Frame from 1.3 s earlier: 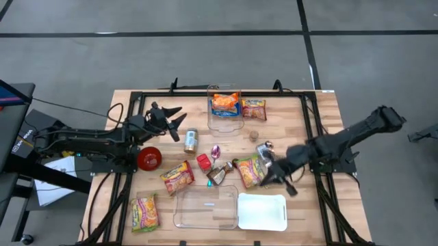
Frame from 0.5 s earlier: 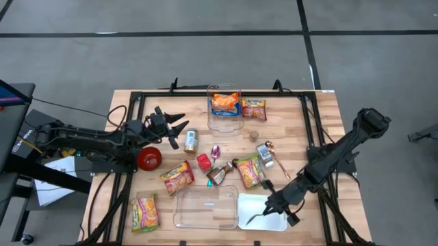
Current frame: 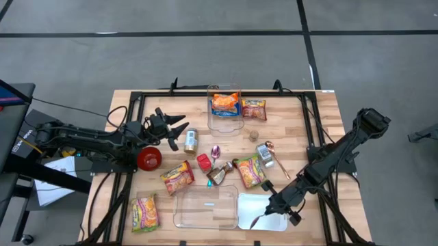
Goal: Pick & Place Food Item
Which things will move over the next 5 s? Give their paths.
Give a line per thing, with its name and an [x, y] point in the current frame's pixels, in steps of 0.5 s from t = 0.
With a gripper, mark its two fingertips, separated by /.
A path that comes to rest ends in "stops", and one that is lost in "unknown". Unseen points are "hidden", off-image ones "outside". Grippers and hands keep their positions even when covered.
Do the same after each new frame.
robot's right gripper: [266, 214]/[266, 214] [264, 212]/[264, 212] [263, 213]/[263, 213] [263, 212]/[263, 212] [263, 212]/[263, 212] [264, 213]/[264, 213] [264, 214]/[263, 212] [264, 214]/[262, 212] [259, 206]/[257, 203] [263, 158]/[264, 155] [273, 155]/[276, 152]

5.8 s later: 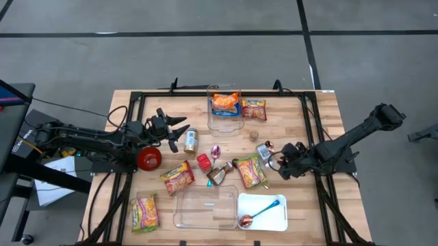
copper spoon: [277, 159] [277, 159] [277, 159] [278, 158] [278, 157] [279, 153] [277, 152] [275, 165] [279, 191] [279, 207] [273, 211]
robot's right gripper: [278, 161]/[280, 158] [278, 159]/[281, 156] [275, 160]/[278, 156] [275, 159]/[277, 156] [278, 156]/[278, 156] [278, 152]/[279, 152] [274, 146]/[274, 146] [268, 162]/[268, 162] [272, 197]/[272, 197] [271, 212]/[271, 212] [265, 215]/[265, 215]

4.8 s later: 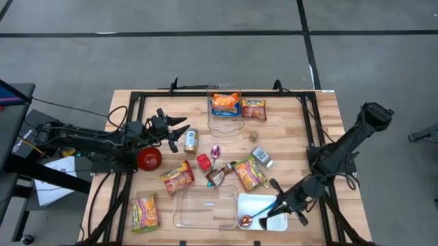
copper spoon: [276, 213] [271, 212] [271, 213] [269, 214] [267, 213] [266, 213] [265, 213] [259, 214] stops
robot's left gripper: [187, 118]/[190, 125] [188, 119]/[190, 125] [188, 119]/[190, 125] [188, 119]/[190, 126] [188, 119]/[190, 126] [188, 119]/[190, 126] [188, 119]/[190, 126] [188, 120]/[191, 126] [188, 120]/[191, 126] [188, 120]/[191, 126] [191, 130]/[192, 138]

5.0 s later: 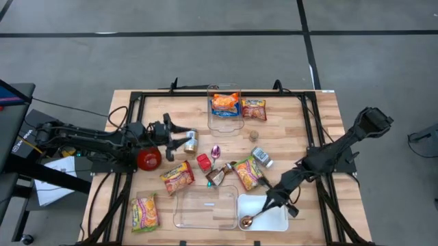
robot's left gripper: [191, 129]/[192, 137] [191, 130]/[192, 138] [191, 129]/[192, 136] [190, 123]/[192, 131] [201, 112]/[204, 129] [205, 133]/[202, 147] [206, 150]/[200, 162] [208, 154]/[201, 166] stops
robot's right gripper: [263, 212]/[263, 212] [268, 166]/[268, 166] [272, 159]/[272, 159] [272, 160]/[272, 160] [271, 159]/[271, 159] [271, 160]/[271, 160] [271, 162]/[271, 162] stops

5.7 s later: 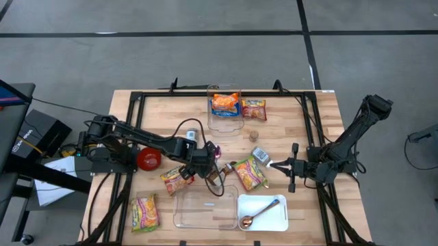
red-lidded spice tin: hidden hidden hidden [202, 156] [207, 179] [211, 197] [215, 204] [224, 198] [224, 201] stops
robot's left gripper: [211, 159]/[201, 168] [212, 158]/[202, 167] [208, 159]/[202, 165] [208, 149]/[203, 156] [209, 167]/[204, 175] [210, 196]/[203, 203] [219, 198]/[210, 203] [227, 195]/[218, 199] [227, 199]/[218, 202] [228, 202]/[218, 203] [231, 200]/[221, 201]
robot's right gripper: [270, 165]/[270, 165] [270, 166]/[270, 166] [270, 166]/[270, 166] [270, 166]/[270, 166] [270, 164]/[270, 164] [270, 166]/[270, 166] [269, 170]/[269, 170] [270, 172]/[270, 172] stops

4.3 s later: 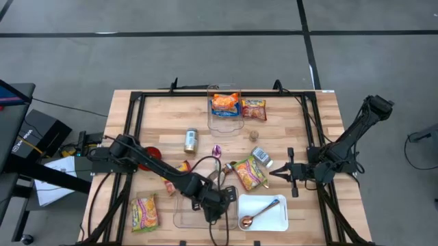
robot's left gripper: [227, 202]/[218, 204] [229, 199]/[220, 200] [232, 201]/[222, 202] [233, 199]/[223, 201] [235, 192]/[225, 195] [234, 188]/[224, 191] [230, 189]/[220, 193] [231, 192]/[221, 196] [227, 182]/[218, 188] [214, 132]/[212, 145] [194, 91]/[197, 104]

